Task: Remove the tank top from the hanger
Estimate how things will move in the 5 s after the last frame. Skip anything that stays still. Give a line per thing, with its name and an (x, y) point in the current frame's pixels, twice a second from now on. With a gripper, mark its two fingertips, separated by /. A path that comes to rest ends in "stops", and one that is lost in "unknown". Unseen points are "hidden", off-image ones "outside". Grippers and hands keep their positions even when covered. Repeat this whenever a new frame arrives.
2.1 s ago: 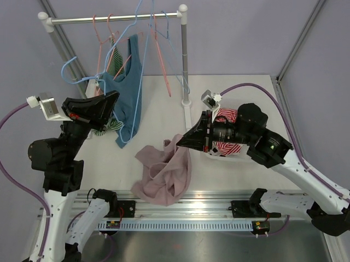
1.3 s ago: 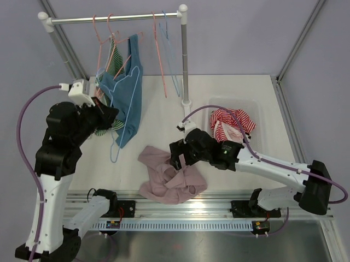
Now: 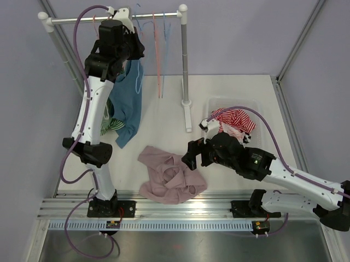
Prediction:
mauve tank top: (171, 177) (171, 177) (171, 177) (170, 177) (177, 161) (192, 129) (230, 124) (229, 136) (230, 136) (230, 133) (231, 131)
light blue hanger: (141, 46) (144, 51) (145, 52) (146, 52) (147, 52) (150, 53) (152, 53) (150, 54) stops
robot's left gripper: (142, 47)/(142, 47) (137, 52)/(150, 51) (109, 73)/(133, 73) (97, 109)/(120, 109) (98, 131)/(121, 130) (102, 131)/(124, 130) (102, 131)/(124, 130) (99, 131)/(121, 129) (85, 118)/(109, 114) (90, 76)/(117, 75) (100, 56)/(119, 57)
robot's right gripper: (183, 158)/(199, 150) (176, 160)/(193, 152) (165, 165)/(181, 154) (165, 178)/(178, 166) (177, 166)/(177, 165) (195, 120)/(196, 120) (233, 107)/(234, 107) (221, 129)/(223, 129) (221, 115)/(240, 118) (220, 112)/(238, 112) (216, 125)/(229, 121)

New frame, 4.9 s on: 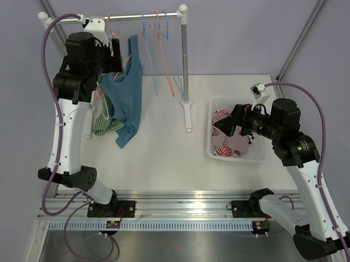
blue tank top: (125, 94) (126, 94) (127, 94) (125, 93) (123, 104) (130, 144) (140, 153) (142, 152) (152, 149) (156, 143) (163, 144)
pink hanger: (118, 56) (118, 56) (119, 55) (119, 53) (114, 68) (118, 131) (140, 156) (140, 155) (143, 153) (145, 137) (143, 132)
robot's left gripper: (98, 58)/(118, 58) (107, 58)/(117, 60) (116, 57)/(116, 57) (116, 51)/(116, 51) (114, 73)/(114, 73) (117, 135)/(117, 135) (139, 159)/(139, 159) (139, 158)/(139, 158) (140, 158)/(140, 158) (141, 136)/(141, 136) (136, 136)/(137, 136)
robot's right gripper: (216, 123)/(230, 119) (214, 129)/(226, 124) (213, 130)/(224, 125) (214, 130)/(225, 125) (210, 124)/(220, 119) (188, 137)/(196, 133) (164, 147)/(175, 140) (176, 134)/(176, 134) (200, 121)/(200, 121) (192, 117)/(192, 117) (204, 110)/(204, 110)

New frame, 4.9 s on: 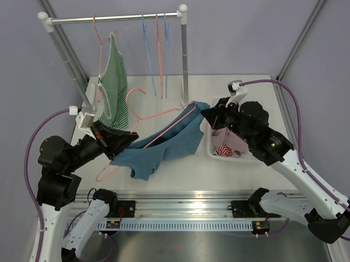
blue tank top: (164, 142) (158, 152) (147, 149) (157, 166) (160, 168) (160, 170) stops
pink hanger: (143, 131) (139, 139) (131, 86) (97, 50) (80, 68) (103, 72) (121, 60) (131, 44) (137, 54) stops
robot's left gripper: (138, 133)/(138, 133) (134, 142)/(134, 142) (122, 101)/(122, 101) (99, 65)/(99, 65) (83, 81)/(83, 81) (108, 85)/(108, 85) (123, 61)/(123, 61) (132, 41)/(132, 41) (128, 48)/(139, 46) (98, 61)/(122, 57) (95, 111)/(118, 107)
robot's right gripper: (203, 111)/(203, 111) (196, 115)/(196, 115) (182, 129)/(182, 129) (192, 148)/(192, 148) (189, 147)/(189, 147) (172, 149)/(190, 141) (180, 150)/(198, 143) (182, 156)/(199, 149) (175, 160)/(191, 152) (163, 161)/(179, 151) (161, 171)/(175, 161)

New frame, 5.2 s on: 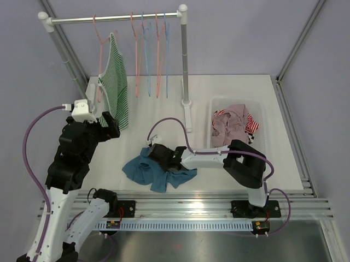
mauve tank top: (231, 130) (231, 130) (231, 131) (229, 134) (227, 137) stops
blue tank top: (158, 170) (179, 152) (214, 123) (235, 123) (236, 129) stops
green striped tank top: (113, 92) (113, 92) (113, 92) (113, 92) (113, 92) (113, 92) (113, 92) (113, 92) (112, 91) (114, 88) (120, 106)
pink hanger: (104, 56) (104, 56) (104, 56) (104, 56) (104, 56) (104, 56) (104, 56) (104, 56) (102, 56) (99, 52) (106, 79)
robot's left gripper: (94, 123)/(117, 119) (90, 127)/(113, 122) (91, 127)/(113, 123) (90, 128)/(112, 123) (85, 127)/(108, 122) (71, 99)/(98, 94) (81, 67)/(107, 64) (91, 62)/(103, 61) (104, 62)/(104, 62) (102, 55)/(102, 55) (107, 84)/(107, 84)
robot's right gripper: (167, 164)/(167, 164) (178, 145)/(178, 145) (236, 109)/(236, 109) (241, 116)/(242, 116) (234, 128)/(244, 130) (238, 107)/(258, 110) (225, 115)/(243, 114) (214, 118)/(225, 115) (212, 116)/(222, 113) (212, 117)/(221, 114) (211, 112)/(218, 110)

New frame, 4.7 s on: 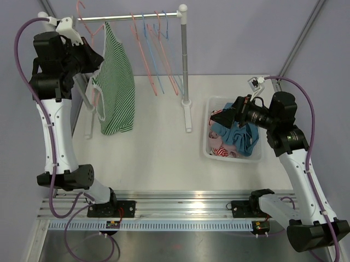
green striped tank top: (115, 86) (125, 124) (133, 145) (136, 148) (137, 148) (136, 148) (137, 147) (140, 147) (144, 147) (145, 150) (144, 156)
pink hanger: (97, 50) (114, 107) (135, 144) (146, 153) (147, 152) (147, 152) (148, 151) (149, 151) (149, 150) (146, 134) (139, 104)
robot's left gripper: (102, 58)/(102, 58) (117, 119)/(117, 119) (143, 156)/(144, 156) (151, 162)/(151, 162) (152, 160)/(152, 160) (151, 160)/(151, 160) (152, 160)/(152, 160) (152, 159)/(152, 159) (152, 159)/(152, 159) (151, 159)/(151, 159) (141, 130)/(142, 130)
robot's right gripper: (212, 117)/(221, 113) (208, 114)/(213, 113) (173, 144)/(181, 141) (169, 140)/(179, 138) (176, 137)/(177, 137) (168, 142)/(180, 138) (170, 137)/(181, 134) (176, 134)/(179, 133) (185, 130)/(185, 130) (190, 124)/(190, 124) (180, 122)/(180, 122)

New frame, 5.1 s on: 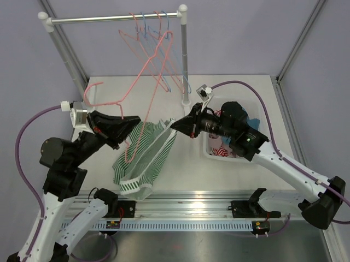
green striped tank top: (144, 158) (152, 160) (152, 161) (151, 161) (151, 161) (151, 161) (152, 161) (153, 160) (158, 158) (183, 140) (224, 113)
pink hanger: (143, 53) (143, 53) (142, 53) (142, 53) (143, 53) (144, 53) (137, 55) stops
pink hanger: (137, 96) (107, 89) (109, 101) (113, 76) (117, 53) (121, 51) (122, 54) stops
robot's left gripper: (140, 116)/(140, 117) (111, 97)/(111, 97) (115, 107)/(116, 107) (118, 74)/(119, 74) (122, 57)/(122, 57) (124, 57)/(125, 56) (108, 63)/(128, 58) (92, 115)/(114, 110) (96, 138)/(117, 133) stops
robot's right gripper: (172, 124)/(172, 124) (164, 138)/(164, 138) (148, 158)/(165, 148) (160, 147)/(178, 139) (166, 151)/(184, 142) (164, 157)/(181, 147) (153, 162)/(168, 150) (151, 170)/(164, 157) (163, 162)/(163, 162) (187, 128)/(187, 128) (237, 99)/(237, 99)

